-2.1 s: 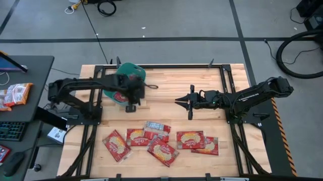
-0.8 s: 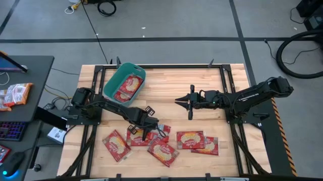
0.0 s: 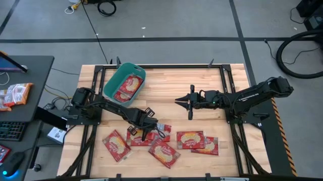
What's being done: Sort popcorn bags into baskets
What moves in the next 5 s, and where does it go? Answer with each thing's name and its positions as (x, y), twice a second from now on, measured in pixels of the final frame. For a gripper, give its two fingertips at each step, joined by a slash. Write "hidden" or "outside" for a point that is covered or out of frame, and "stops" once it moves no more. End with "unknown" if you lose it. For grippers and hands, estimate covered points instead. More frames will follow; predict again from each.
robot's right gripper: (175, 102)/(175, 100) (175, 102)/(175, 100) (175, 102)/(175, 100) (175, 102)/(175, 100) (175, 102)/(175, 100) (175, 102)/(175, 100) (175, 102)/(175, 100) (175, 102)/(175, 100) (175, 102)/(175, 100) (173, 114)/(173, 113) (169, 129)/(169, 127)

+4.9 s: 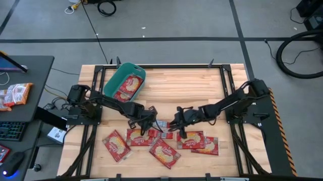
red popcorn bag with white label: (160, 129) (161, 129) (162, 129) (162, 129) (162, 128) (162, 128) (162, 128) (162, 125) (162, 122) stops
robot's left gripper: (149, 119)/(146, 121) (148, 120)/(145, 121) (151, 121)/(148, 123) (152, 121)/(150, 123) (151, 121)/(149, 123) (154, 123)/(153, 125) (154, 123)/(152, 125) (153, 123)/(152, 125) (154, 124)/(153, 126) (156, 117)/(155, 119) (156, 118)/(155, 120)
robot's right gripper: (169, 127)/(169, 126) (171, 131)/(171, 129) (170, 132)/(170, 130) (169, 132)/(169, 131) (168, 130)/(168, 128) (169, 134)/(169, 132) (167, 139)/(166, 130) (168, 132)/(168, 125) stops

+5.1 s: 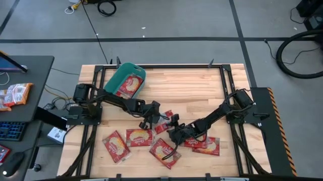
red popcorn bag with white label: (164, 122) (164, 121) (164, 120) (164, 120) (166, 113) (165, 113) (165, 114) (163, 108) (156, 98) (146, 89) (135, 84)
robot's left gripper: (156, 118)/(155, 120) (156, 119)/(155, 122) (156, 120)/(155, 122) (157, 114)/(156, 117) (158, 112)/(155, 120) (159, 110)/(157, 117) (157, 111)/(156, 114) (155, 109)/(155, 110) (150, 96)/(150, 98) (139, 94)/(140, 95) (129, 89)/(130, 90)
robot's right gripper: (167, 129)/(166, 124) (166, 125)/(165, 121) (166, 123)/(166, 121) (166, 122)/(166, 121) (168, 116)/(168, 115) (165, 115)/(166, 114) (163, 116)/(164, 115) (168, 111)/(170, 106) (178, 98)/(180, 93) (179, 94)/(181, 90) (178, 93)/(180, 88)

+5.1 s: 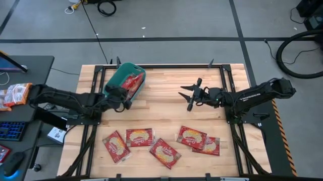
red popcorn bag: (117, 147) (117, 147) (117, 147) (117, 147) (117, 147) (117, 147) (117, 147) (117, 147) (117, 147) (132, 133) (136, 128)
red popcorn bag: (140, 137) (140, 137) (140, 137) (140, 137) (140, 137) (140, 137) (140, 137) (140, 137) (140, 137) (154, 126) (158, 123)
robot's left gripper: (128, 89)/(129, 90) (126, 87)/(127, 88) (126, 87)/(127, 88) (124, 87)/(126, 88) (121, 85)/(126, 85) (139, 98)/(139, 104) (138, 123)/(136, 129) (129, 142)/(127, 147) (120, 149)/(118, 155) (137, 131)/(135, 137) (142, 132)/(140, 138)

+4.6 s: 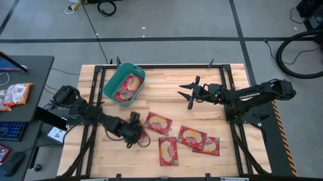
red popcorn bag: (135, 129) (136, 128) (135, 127) (136, 125) (139, 129) (141, 127) (148, 119) (151, 116) stops
red popcorn bag: (158, 123) (158, 123) (158, 123) (160, 122) (161, 120) (161, 120) (169, 115) (172, 114) stops
robot's left gripper: (141, 124)/(140, 129) (140, 137)/(137, 143) (138, 137)/(134, 142) (150, 128)/(147, 132) (155, 119)/(154, 124) (134, 134)/(132, 139) (149, 117)/(148, 122) (143, 122)/(140, 126) (142, 121)/(139, 124) stops

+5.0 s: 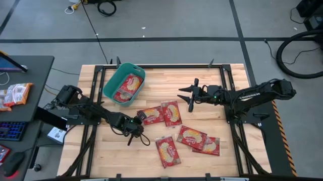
red popcorn bag: (151, 116) (151, 116) (151, 116) (152, 116) (152, 116) (151, 113) (147, 106) (144, 97) (141, 86) (138, 75) (132, 80)
robot's left gripper: (142, 122)/(141, 123) (142, 122)/(142, 122) (140, 122)/(138, 124) (139, 121)/(138, 123) (140, 121)/(139, 122) (142, 121)/(141, 121) (144, 107)/(144, 107) (144, 90)/(144, 90) (136, 76)/(136, 76) (128, 64)/(128, 64) (126, 62)/(126, 62)
robot's right gripper: (177, 95)/(178, 90) (177, 100)/(177, 94) (169, 103)/(170, 98) (163, 112)/(163, 108) (161, 116)/(161, 112) (161, 115)/(161, 111) (165, 104)/(165, 100) stops

